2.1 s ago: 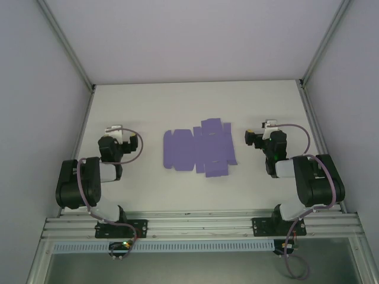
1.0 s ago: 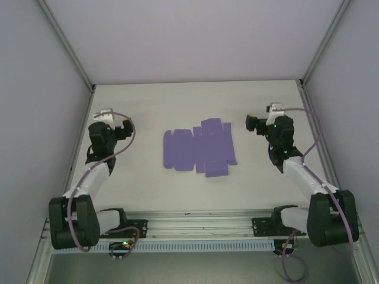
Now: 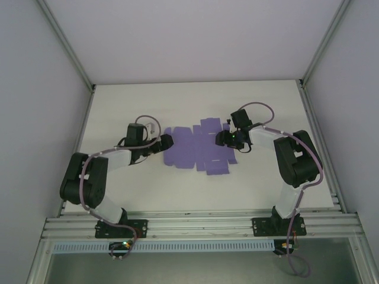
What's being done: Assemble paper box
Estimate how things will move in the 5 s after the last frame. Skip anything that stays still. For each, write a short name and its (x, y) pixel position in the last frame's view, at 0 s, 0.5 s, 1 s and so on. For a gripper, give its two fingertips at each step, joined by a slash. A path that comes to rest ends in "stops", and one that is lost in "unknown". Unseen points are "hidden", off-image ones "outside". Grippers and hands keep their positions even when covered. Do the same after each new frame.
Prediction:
purple paper box: (200, 146) (199, 143) (194, 128) (190, 119) (189, 118) (189, 127) (190, 157) (193, 159) (192, 161) stops
robot's left gripper: (158, 144)/(172, 139) (174, 135)/(174, 135) (166, 117)/(166, 117) (158, 120)/(159, 120) (158, 119)/(158, 119) (146, 126)/(157, 124) (122, 148)/(142, 141) (147, 134)/(164, 128) (172, 133)/(183, 128) (183, 132)/(186, 131) (182, 133)/(189, 129)
robot's right gripper: (218, 142)/(229, 143) (216, 140)/(227, 142) (227, 130)/(238, 131) (225, 127)/(229, 127) (225, 126)/(226, 126) (222, 128)/(222, 128) (218, 144)/(218, 144) (208, 136)/(208, 135) (206, 135)/(206, 135) (206, 138)/(206, 137) (206, 140)/(206, 140)

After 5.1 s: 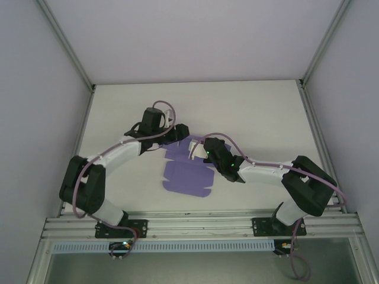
robot's left gripper: (179, 133)/(189, 130) (141, 154)/(155, 147) (158, 150)/(169, 146) (171, 145)/(176, 144) (176, 144)/(176, 144) (175, 148)/(181, 148) (182, 147)/(185, 148) (183, 150)/(184, 150) (183, 152)/(183, 152) (183, 152)/(184, 152) (169, 149)/(183, 150)
robot's right gripper: (206, 140)/(206, 140) (211, 137)/(211, 137) (210, 139)/(210, 139) (211, 140)/(211, 140) (213, 139)/(213, 139) (214, 138)/(214, 138) (214, 137)/(214, 137) (215, 139)/(215, 139) (214, 142)/(215, 139) (215, 141)/(217, 138) (216, 135)/(216, 135)

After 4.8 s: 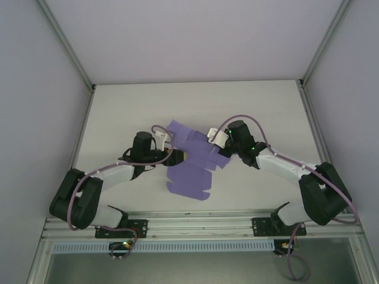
purple paper box: (194, 160) (197, 158) (200, 158) (201, 158) (202, 159) stops
robot's left gripper: (180, 152)/(187, 153) (141, 147)/(160, 143) (133, 135)/(150, 128) (167, 137)/(174, 137) (175, 147)/(182, 149) (163, 146)/(179, 152) (167, 145)/(185, 154) (170, 144)/(187, 152) (177, 153)/(190, 159) (186, 149)/(186, 149) (180, 149)/(189, 152)
robot's right gripper: (216, 139)/(216, 139) (213, 135)/(213, 135) (209, 132)/(209, 132) (210, 133)/(210, 133) (212, 134)/(212, 134) (212, 136)/(212, 136) (212, 137)/(212, 137) (218, 138)/(218, 138) stops

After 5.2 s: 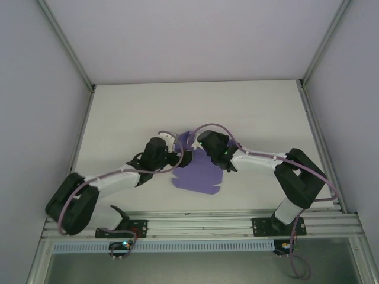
purple paper box: (202, 161) (202, 151) (203, 150) (201, 151) (201, 152) (201, 152) (199, 154) (197, 154) (195, 156) (196, 163) (197, 166)
robot's left gripper: (173, 145)/(190, 150) (138, 138)/(157, 134) (169, 142)/(180, 144) (175, 139)/(185, 144) (174, 137)/(188, 144) (179, 136)/(192, 143) (180, 138)/(188, 142) (179, 136)/(182, 137) (180, 136)/(180, 136) (187, 144)/(187, 144) (188, 145)/(191, 146)
robot's right gripper: (217, 136)/(217, 136) (212, 128)/(212, 128) (210, 127)/(210, 127) (208, 130)/(208, 130) (211, 133)/(211, 133) (210, 133)/(210, 133) (208, 137)/(208, 137) (207, 138)/(207, 136) (204, 139)/(215, 123) (200, 127)/(213, 118) (193, 139)/(200, 134)

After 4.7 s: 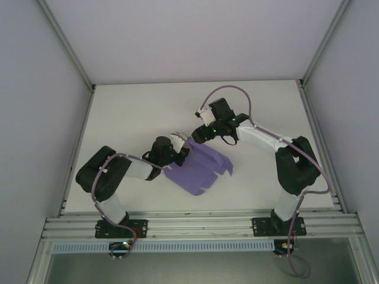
purple paper box: (197, 166) (197, 166) (197, 165) (197, 161) (187, 138) (188, 144) (185, 142) (183, 142) stops
robot's left gripper: (189, 145)/(189, 145) (187, 144)/(191, 147) (187, 138)/(194, 143) (190, 138)/(191, 138) (172, 124)/(173, 124) (177, 130)/(177, 131) (174, 128)/(175, 128) (172, 124)/(173, 124) (162, 130)/(172, 130) (164, 129)/(175, 131) (167, 128)/(175, 130)
robot's right gripper: (194, 135)/(205, 128) (193, 138)/(200, 133) (193, 136)/(199, 132) (193, 135)/(205, 128) (213, 136)/(228, 126) (212, 131)/(219, 126) (212, 130)/(212, 130) (211, 128)/(211, 128) (209, 134)/(209, 133) (208, 136)/(208, 135) (206, 137)/(206, 137)

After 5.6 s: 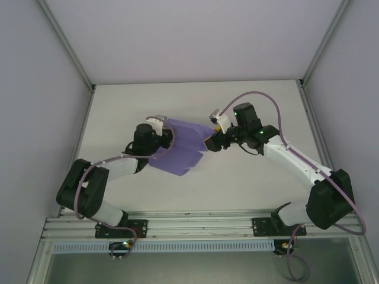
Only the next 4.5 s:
robot's left gripper: (171, 127)/(172, 127) (170, 132)/(171, 132) (168, 132)/(169, 132) (168, 131)/(168, 131) (164, 131)/(164, 131) (162, 132)/(163, 132) (163, 131)/(163, 131) (161, 135)/(162, 135) stops
robot's right gripper: (205, 140)/(212, 132) (211, 133)/(228, 121) (195, 132)/(212, 120) (200, 129)/(219, 120) (217, 148)/(237, 140) (211, 144)/(229, 136) (215, 143)/(235, 136) (234, 142)/(254, 141) (210, 153)/(223, 144) (208, 147)/(223, 137)

